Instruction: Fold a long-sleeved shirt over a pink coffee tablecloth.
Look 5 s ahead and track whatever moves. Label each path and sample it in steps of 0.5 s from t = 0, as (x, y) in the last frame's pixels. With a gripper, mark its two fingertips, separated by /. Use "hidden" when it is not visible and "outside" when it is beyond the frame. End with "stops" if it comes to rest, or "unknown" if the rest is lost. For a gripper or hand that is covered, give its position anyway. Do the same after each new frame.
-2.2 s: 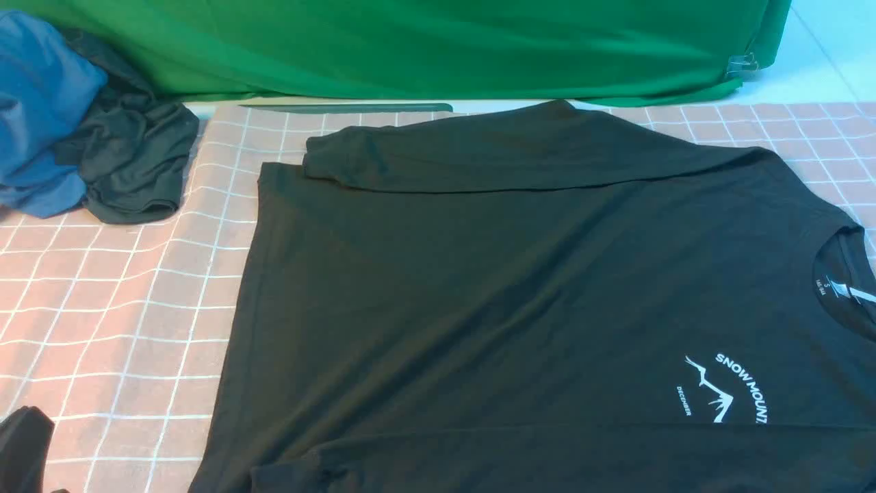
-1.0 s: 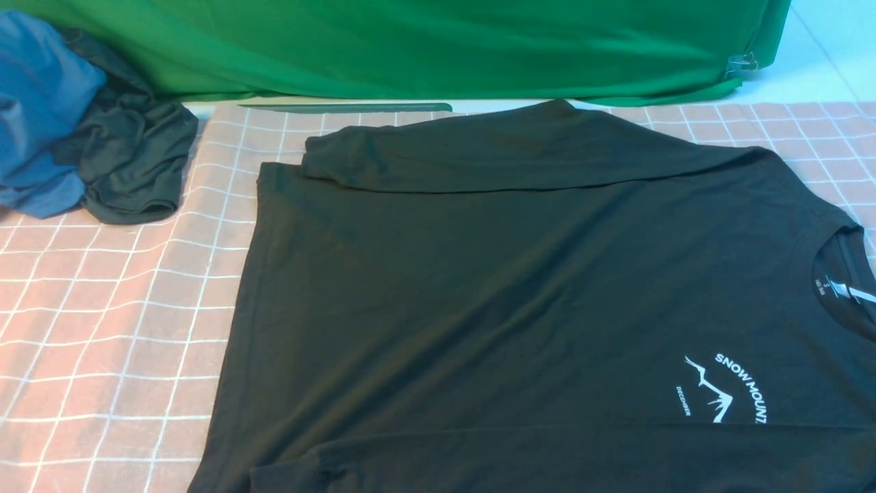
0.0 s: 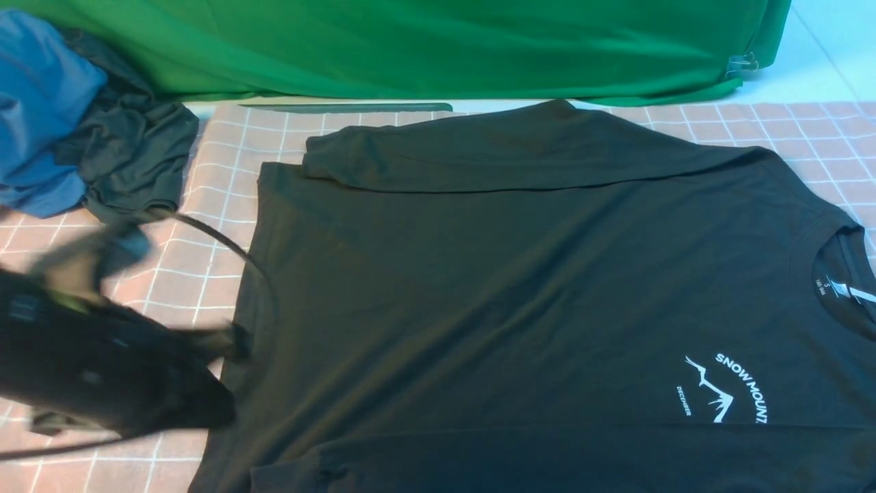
robot's left gripper: (220, 407)/(221, 406) (254, 464)/(258, 465) (246, 468)/(297, 471) (254, 472)/(308, 475) (276, 454)/(281, 454) (295, 333)/(300, 333) (262, 153)/(267, 151) (272, 167)/(277, 166) (250, 188)/(284, 187) (307, 325)/(309, 325) (316, 421)/(318, 421)
robot's right gripper: outside outside outside outside outside outside outside outside (875, 343)/outside (729, 379)/(734, 376) (708, 438)/(711, 436)

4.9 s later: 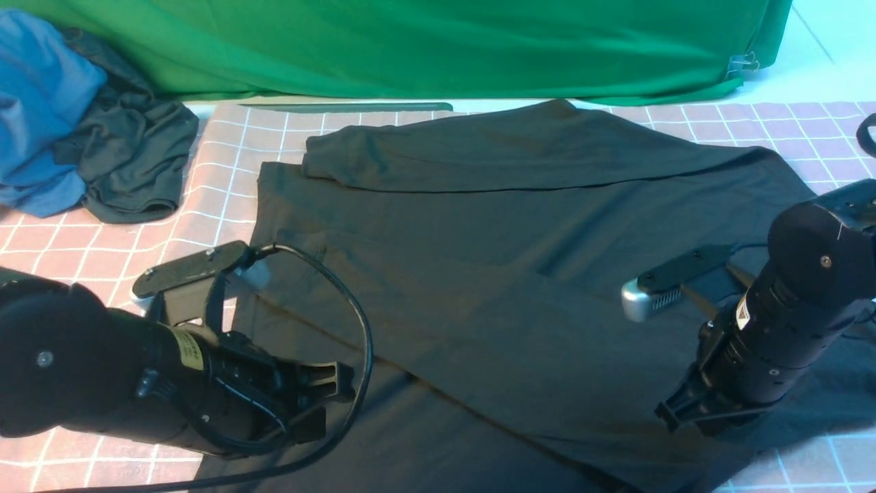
robot's left gripper: (315, 427)/(316, 426) (323, 399)/(325, 398) (359, 416)/(361, 416) outside outside (632, 489)/outside outside outside outside (335, 174)/(336, 174) (285, 143)/(304, 137)
robot's right gripper: (701, 423)/(704, 422) (751, 486)/(754, 484) (787, 448)/(804, 442) (812, 445)/(842, 439) (809, 439)/(839, 433) (803, 411)/(836, 405) (802, 373)/(835, 366) stops

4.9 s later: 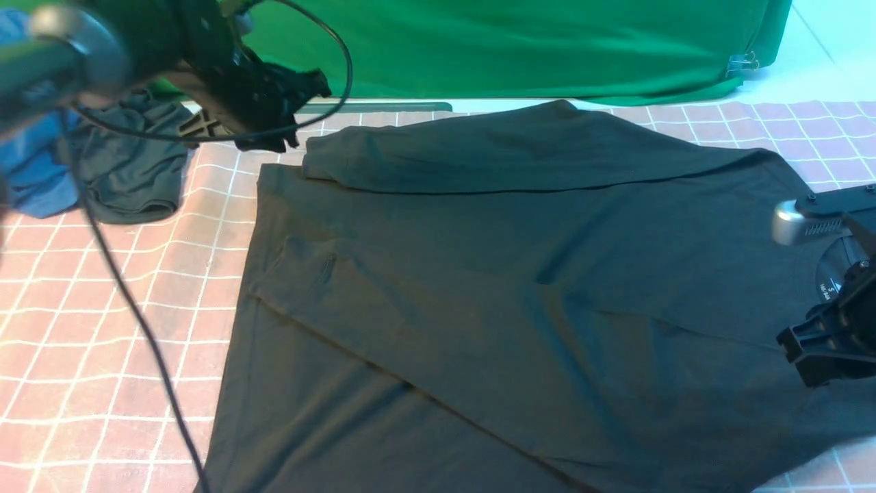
robot's left gripper: (285, 145)/(298, 140) (294, 139)/(327, 129) (307, 159)/(319, 156) (306, 125)/(308, 125) (296, 114)/(299, 113) (278, 175)/(282, 175) (272, 274)/(276, 273) (263, 295)/(266, 295) (253, 309)/(271, 307) (238, 370)/(260, 366) outside
robot's right gripper: (803, 375)/(837, 369) (804, 376)/(837, 369) (801, 369)/(834, 363) (799, 365)/(832, 358) (795, 355)/(828, 349) (791, 347)/(824, 341) (789, 341)/(822, 335) (789, 340)/(821, 334) (785, 329)/(817, 323) stops

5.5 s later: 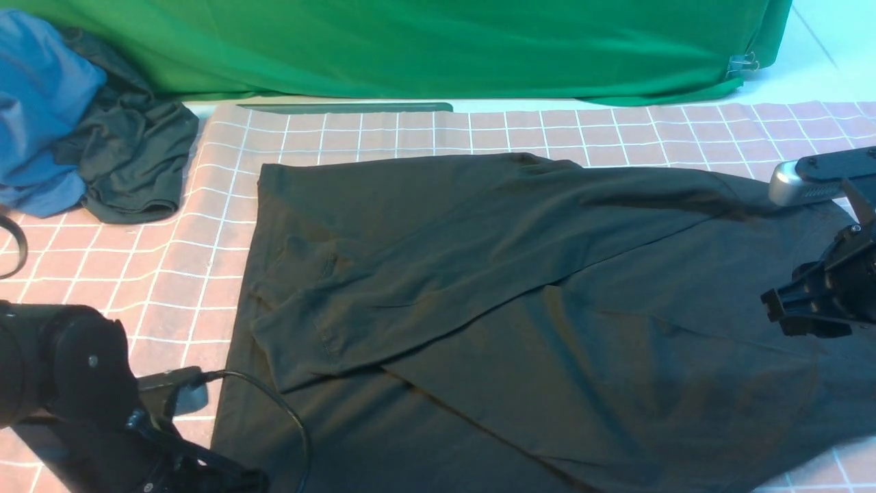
dark long-sleeved shirt: (528, 330) (527, 331) (527, 333) (526, 334) (528, 325) (528, 294) (517, 254) (516, 246) stops
robot's left gripper: outside outside outside (152, 486)/(156, 485) (196, 414)/(200, 413) (225, 286)/(229, 284) (234, 169)/(237, 167) (251, 162)/(254, 161) (255, 176)/(258, 174) stops
robot's right gripper: (783, 324)/(816, 318) (860, 378)/outside (868, 451)/outside (841, 449)/outside outside (875, 303)/outside (823, 214)/(830, 216) (764, 164)/(799, 169) (646, 258)/(677, 237) (606, 262)/(639, 220) (606, 245)/(614, 234)

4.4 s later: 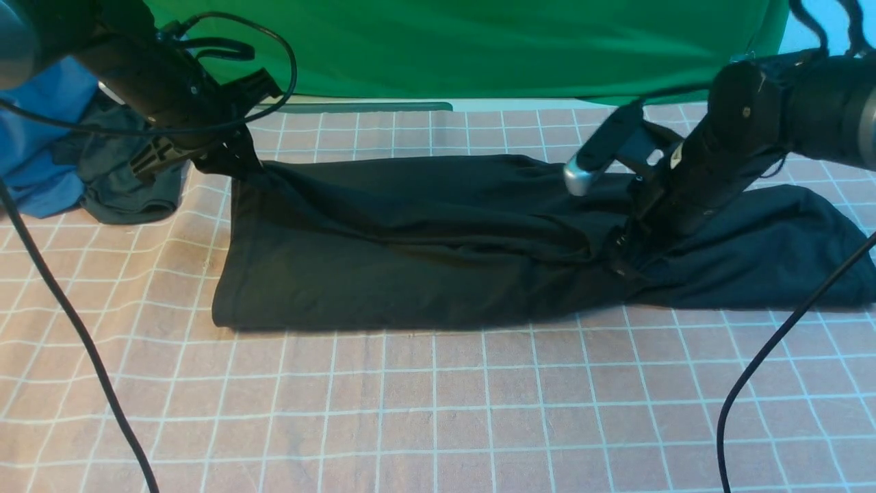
dark long-sleeved shirt: (517, 245) (515, 242) (513, 239) (514, 229) (517, 224) (523, 227) stops
robot's left gripper: (257, 175)/(259, 173) (257, 175)/(260, 173) (258, 168)/(260, 166) (243, 135)/(245, 133) (243, 141)/(248, 137) (241, 126)/(261, 112) (357, 175)/(359, 175) (372, 193)/(373, 193) (373, 194)/(374, 194) (377, 200)/(378, 200) (418, 194)/(419, 193)
robot's right gripper: (611, 272)/(643, 230) (602, 256)/(620, 233) (610, 210)/(614, 204) (600, 171)/(605, 166) (585, 173)/(592, 166) (573, 120)/(598, 102) (547, 189)/(550, 188) (521, 201)/(523, 200) (523, 154)/(526, 154) (556, 116)/(560, 115) (636, 70)/(639, 69)

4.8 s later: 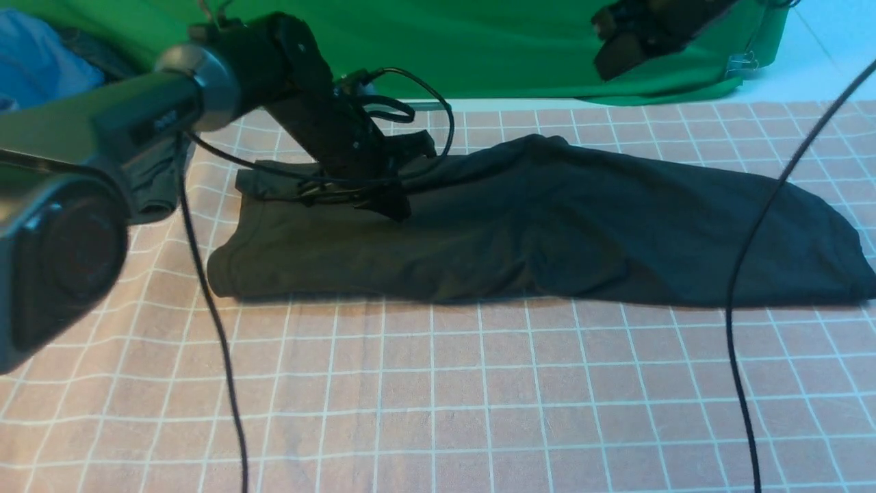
dark long-sleeved shirt: (530, 227) (530, 227) (530, 227) (530, 227) (530, 227) (530, 230) (519, 235) (509, 240) (508, 246) (497, 296) (472, 383)
robot's left gripper: (405, 211)/(407, 211) (419, 190)/(420, 190) (351, 103)/(352, 103) (271, 144)/(272, 143) (211, 239)/(236, 235) (230, 294)/(283, 277) (229, 283)/(235, 281) (212, 271)/(219, 270) (213, 269)/(219, 268) (163, 293)/(171, 292) (111, 428)/(120, 425)
robot's right gripper: (601, 70)/(604, 69) (675, 48)/(678, 47) (699, 38)/(703, 37) (810, 132)/(814, 131) (835, 145)/(839, 144) (831, 137)/(835, 136) outside (827, 268)/outside (798, 298)/(817, 300) outside outside

